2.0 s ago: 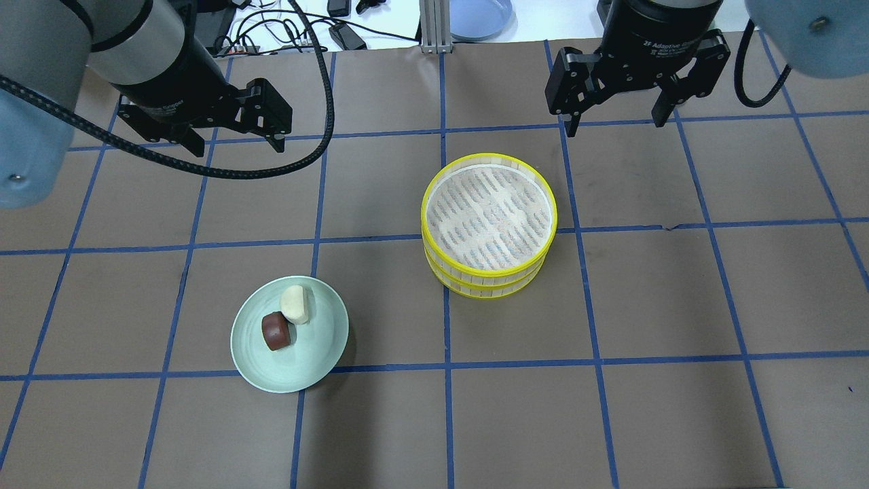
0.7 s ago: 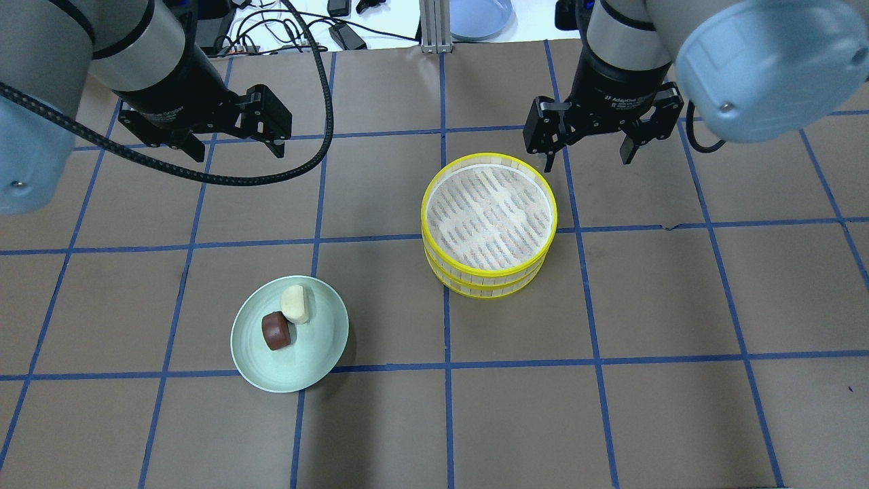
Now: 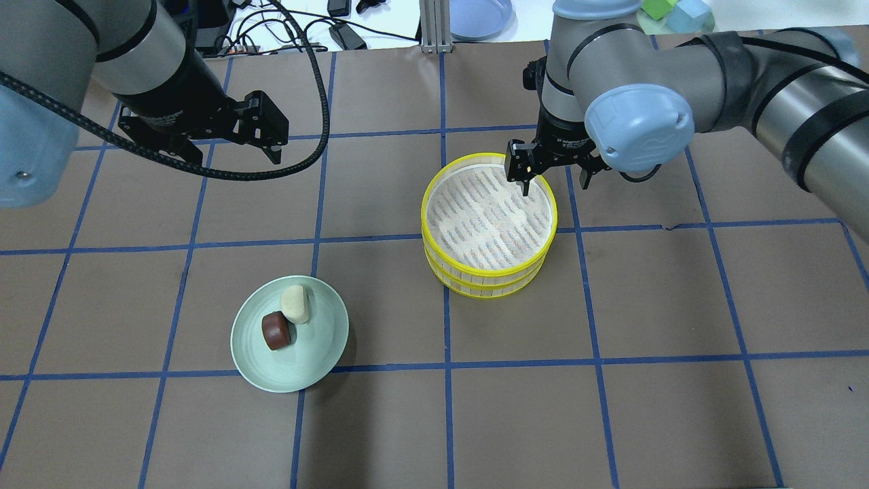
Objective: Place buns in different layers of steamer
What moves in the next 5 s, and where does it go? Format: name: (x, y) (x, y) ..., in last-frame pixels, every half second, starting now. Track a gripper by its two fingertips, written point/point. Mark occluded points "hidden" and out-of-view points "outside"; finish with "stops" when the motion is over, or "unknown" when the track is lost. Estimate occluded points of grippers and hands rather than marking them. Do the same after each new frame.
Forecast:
yellow-rimmed steamer layer: (489, 219) (489, 219) (486, 214) (506, 198) (532, 185) (532, 183) (533, 185) (579, 181) (634, 176) (657, 174) (658, 175)
white bun: (295, 303) (295, 303) (295, 303) (295, 303) (295, 303) (295, 305) (290, 268) (342, 235) (404, 203) (438, 197) (454, 208)
robot's left gripper: (205, 164)/(276, 159) (204, 211)/(269, 205) (229, 241)/(286, 236) (253, 277)/(305, 272) (268, 297)/(315, 293) (284, 308)/(306, 305) (287, 275)/(294, 274) (319, 215)/(325, 213) (393, 190)/(397, 188) (464, 206)/(468, 204) (453, 214)/(484, 195)
robot's right gripper: (526, 190)/(583, 184) (528, 210)/(567, 205) (546, 206)/(552, 206) (567, 190)/(571, 190) (616, 171)/(622, 170) (617, 170)/(623, 170) (617, 171)/(623, 171) (633, 166)/(639, 165) (722, 153)/(727, 152) (739, 152)/(745, 151) (739, 153)/(745, 152)

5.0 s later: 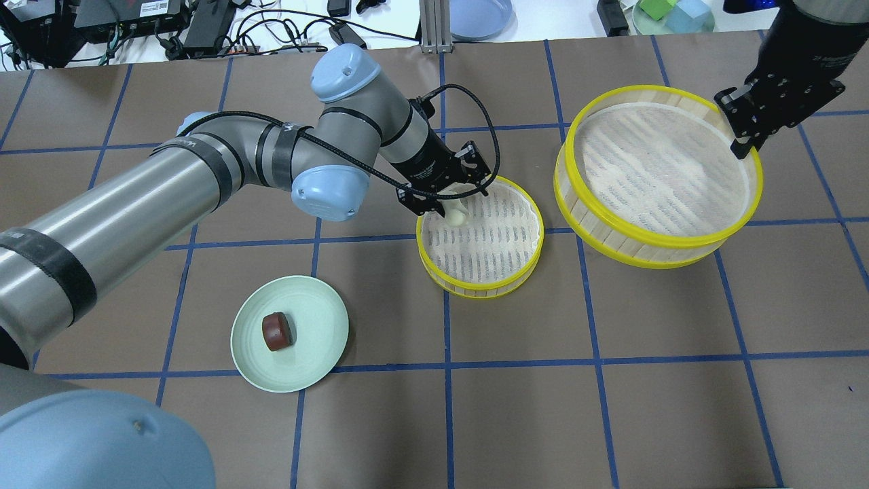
yellow-rimmed steamer layer: (659, 175) (657, 175) (641, 171) (600, 176) (543, 193) (486, 211) (483, 215) stops
white bun: (455, 209) (474, 207) (485, 205) (487, 204) hidden hidden hidden hidden hidden hidden hidden
brown bun: (276, 330) (276, 330) (276, 330) (276, 330) (276, 330) (276, 330) (276, 330) (276, 330) (280, 316) (294, 270) (347, 225)
robot's left gripper: (450, 213)/(484, 193) (435, 209)/(479, 183) (418, 199)/(462, 174) (316, 208)/(369, 196) (256, 259)/(311, 252) (249, 317)/(302, 308) (256, 334)/(306, 326) (264, 348)/(304, 341) (280, 338)/(287, 337) (290, 288)/(294, 287) (343, 236)/(346, 235)
robot's right gripper: (739, 153)/(744, 152) (737, 153)/(743, 152) (728, 150)/(734, 149) (651, 152)/(657, 151) (554, 168)/(558, 167) (548, 195)/(552, 194) (547, 200)/(551, 199) (546, 204)/(553, 202) (533, 179)/(576, 172) (547, 131)/(620, 123) (569, 118)/(647, 110)

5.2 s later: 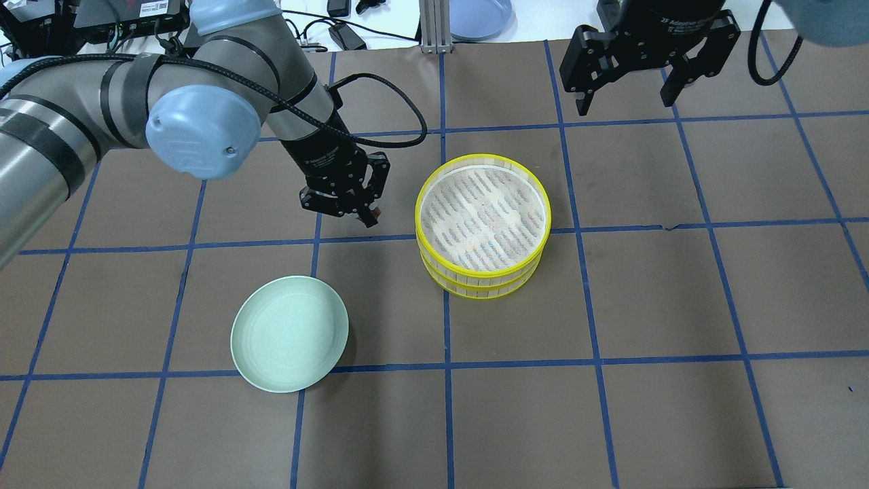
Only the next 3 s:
brown bun: (369, 212) (420, 220) (470, 228) (520, 236) stops
robot's left gripper: (371, 224)/(373, 222) (462, 198)/(464, 196) (485, 215)/(502, 201) (425, 206)/(472, 174) (319, 170)/(373, 148) (206, 156)/(273, 150) (169, 153)/(244, 150)
robot's right gripper: (583, 109)/(661, 101) (607, 101)/(683, 94) (608, 93)/(685, 86) (607, 85)/(683, 78) (610, 87)/(687, 80) stops

